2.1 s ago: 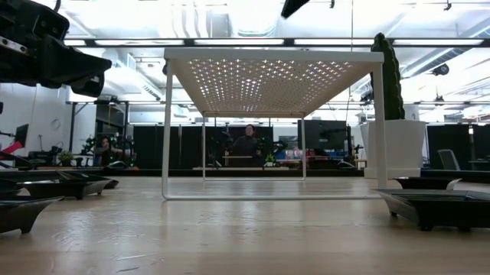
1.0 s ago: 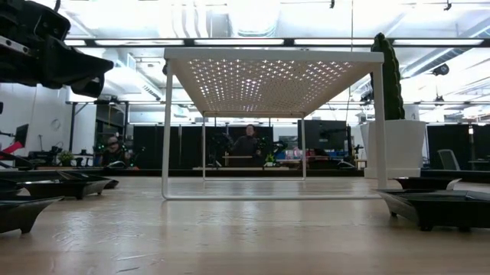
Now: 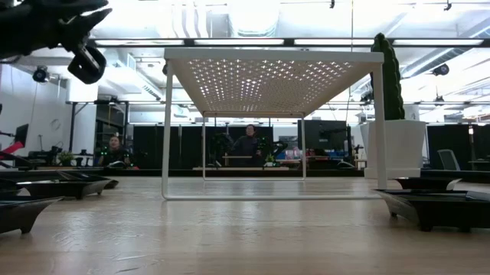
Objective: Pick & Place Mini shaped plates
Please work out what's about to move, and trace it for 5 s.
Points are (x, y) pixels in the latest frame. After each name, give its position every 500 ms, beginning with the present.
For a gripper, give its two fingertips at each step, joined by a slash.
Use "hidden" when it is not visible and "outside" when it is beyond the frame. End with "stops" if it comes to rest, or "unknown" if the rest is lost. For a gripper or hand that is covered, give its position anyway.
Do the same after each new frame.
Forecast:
robot's left gripper: (107, 13)/(103, 7) (60, 50)/(47, 31) outside outside outside outside outside outside outside outside outside

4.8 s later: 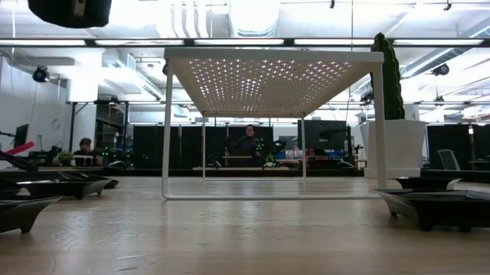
small black polygonal plate: hidden hidden hidden hidden hidden hidden hidden hidden (255, 8) (272, 27) (282, 38)
robot's right gripper: outside outside outside outside outside outside outside outside outside (293, 10)/(293, 10) (288, 32)/(287, 32)

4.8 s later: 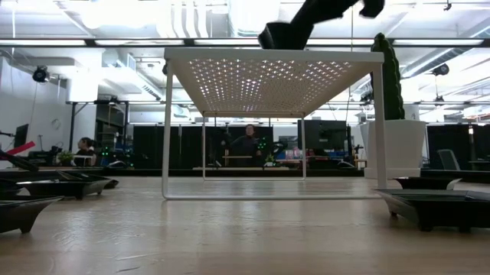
robot's right gripper: (292, 27)/(292, 27) (286, 42)/(286, 42) (285, 56)/(285, 56) (286, 64)/(286, 64) (286, 66)/(286, 66) (287, 67)/(287, 67) (287, 68)/(287, 68) (288, 66)/(285, 65) (288, 49)/(286, 49) (293, 17)/(290, 19) outside

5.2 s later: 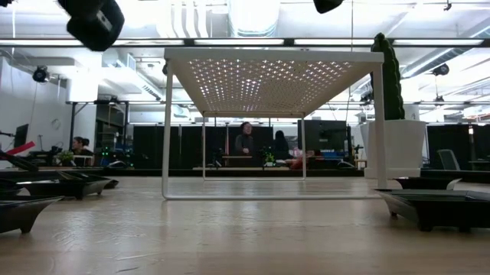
robot's left gripper: outside (58, 9)/outside outside outside outside outside outside outside (15, 124)/outside outside outside
robot's right gripper: outside outside outside (320, 1)/(315, 4) outside outside outside outside outside stops

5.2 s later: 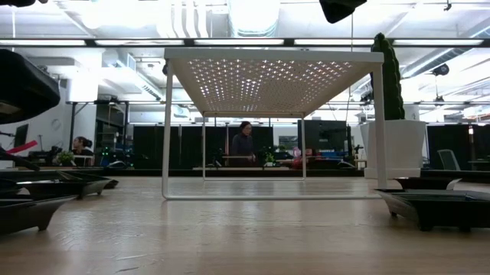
black square footed plate: (19, 212) (28, 205) (65, 80) (185, 2) hidden hidden hidden hidden hidden (276, 1) (279, 2)
robot's left gripper: outside outside (65, 43)/(65, 43) outside outside outside outside outside outside outside outside

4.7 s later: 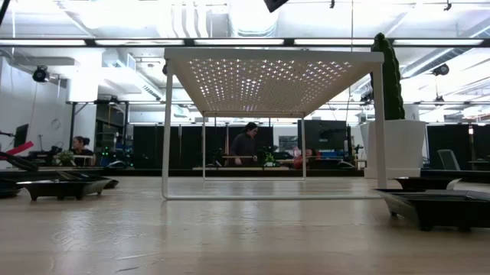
black square footed plate: (276, 1) (282, 2) (294, 2) (298, 6) (300, 8) (304, 14) (313, 30) (309, 49) hidden hidden hidden
robot's right gripper: outside outside outside outside outside outside (322, 18)/(322, 18) (307, 47)/(307, 47) (300, 68)/(300, 68) (302, 71)/(302, 71) (302, 74)/(302, 74)

